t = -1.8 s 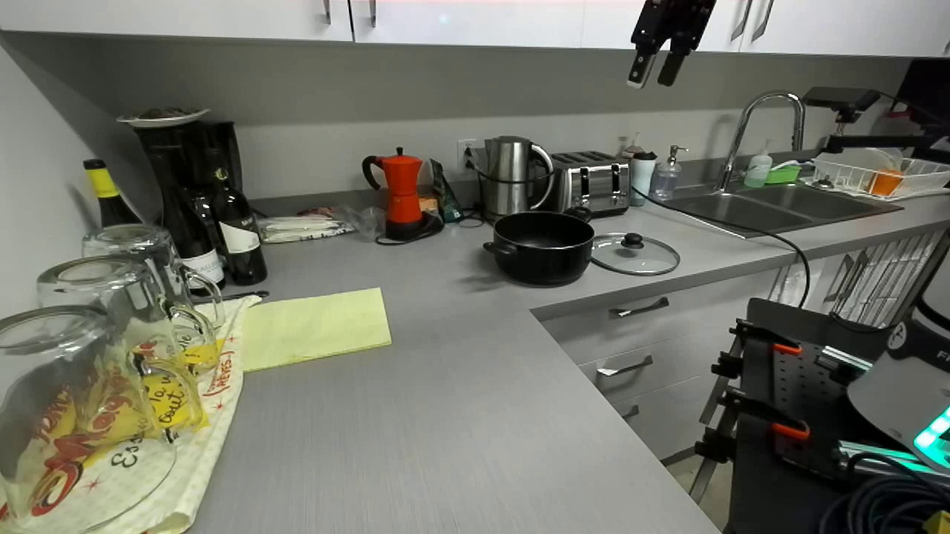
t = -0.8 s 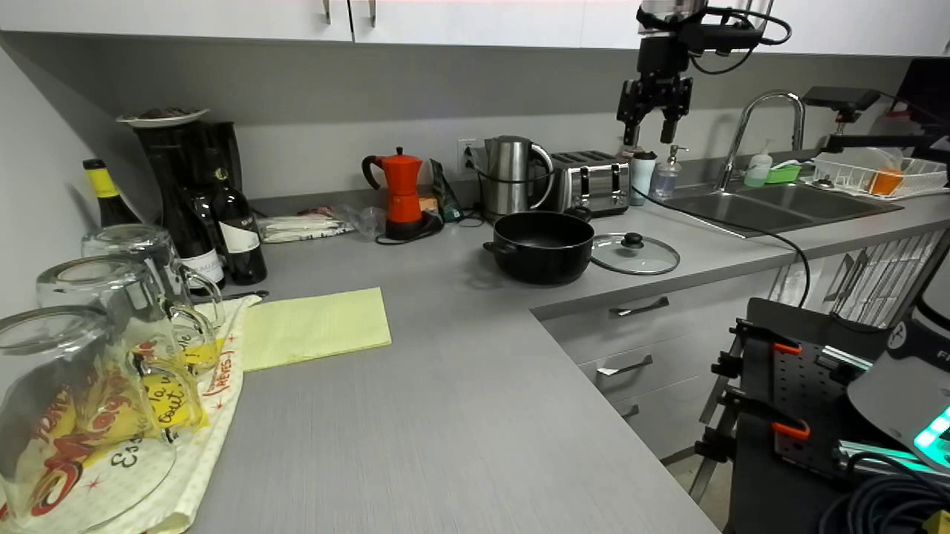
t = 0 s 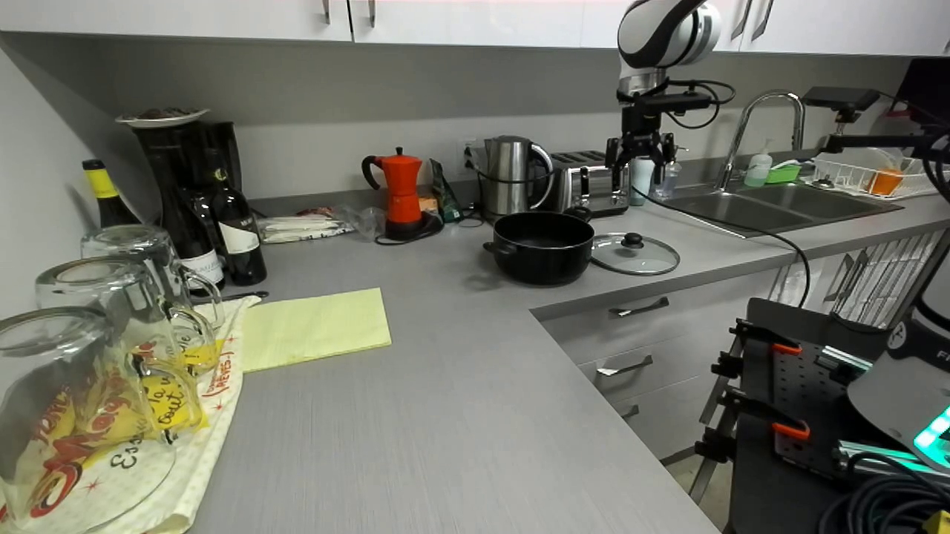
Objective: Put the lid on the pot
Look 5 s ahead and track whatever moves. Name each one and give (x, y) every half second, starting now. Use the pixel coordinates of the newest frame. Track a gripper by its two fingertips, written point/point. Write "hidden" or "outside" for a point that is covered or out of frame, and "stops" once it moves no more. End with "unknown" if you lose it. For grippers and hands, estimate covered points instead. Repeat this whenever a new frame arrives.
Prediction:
gripper: (657, 184)/(621, 189) (656, 207)/(620, 209) (662, 219)/(626, 218) (664, 228)/(628, 227) (661, 234)/(626, 232) (657, 235)/(622, 234) (652, 237)/(618, 236) (653, 241)/(620, 242) (645, 240)/(624, 240) (641, 237)/(623, 237) (637, 228)/(619, 227)

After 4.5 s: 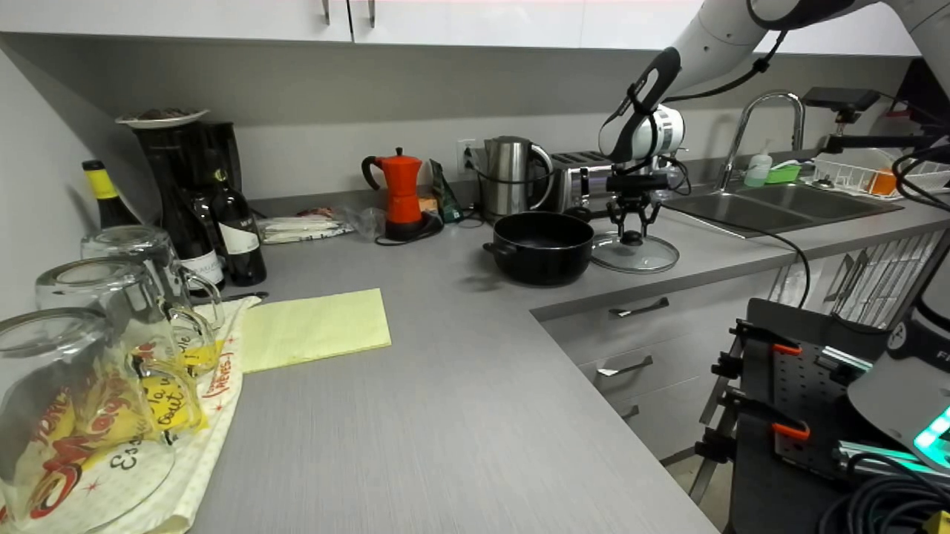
glass lid with black knob: (634, 251) (628, 242) (638, 234) (647, 223) (637, 201) (622, 182) (595, 183) (577, 196) (560, 202) (552, 210) (545, 218)
gripper: (641, 237)/(624, 237) (637, 229)/(619, 228) (649, 219)/(630, 219) (659, 209)/(640, 208) (656, 189)/(637, 190) (633, 163)/(614, 165) (604, 166)/(586, 169) (583, 179)/(566, 183) (567, 185)/(551, 189) (553, 190)/(537, 195) (546, 197)/(530, 202)

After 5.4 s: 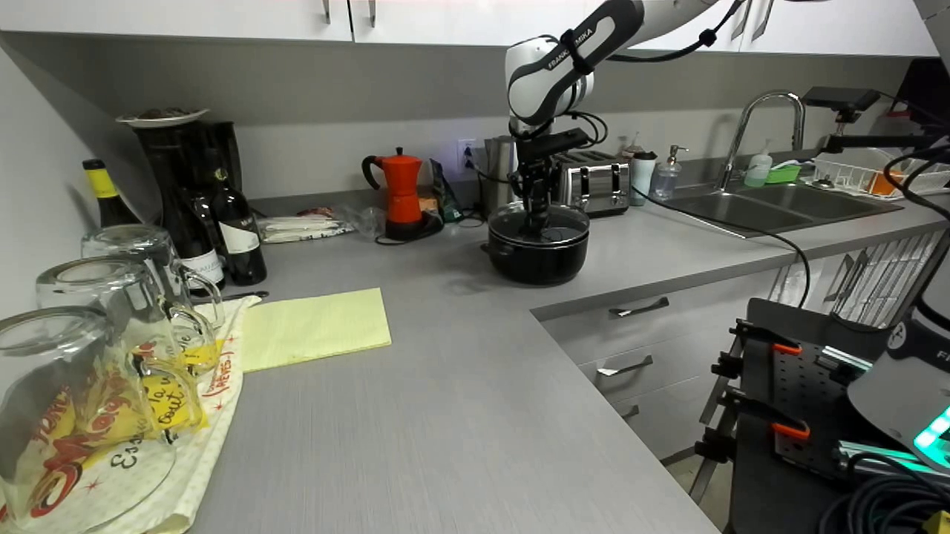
gripper: (546, 205)/(530, 210) (545, 205)/(529, 211) (540, 206)/(524, 212) (538, 208)/(522, 213) (540, 207)/(524, 212) (541, 207)/(525, 212) (541, 209)/(525, 214) (544, 211)/(528, 216) (545, 212)/(529, 217) (554, 209)/(528, 218) (569, 205)/(542, 215)

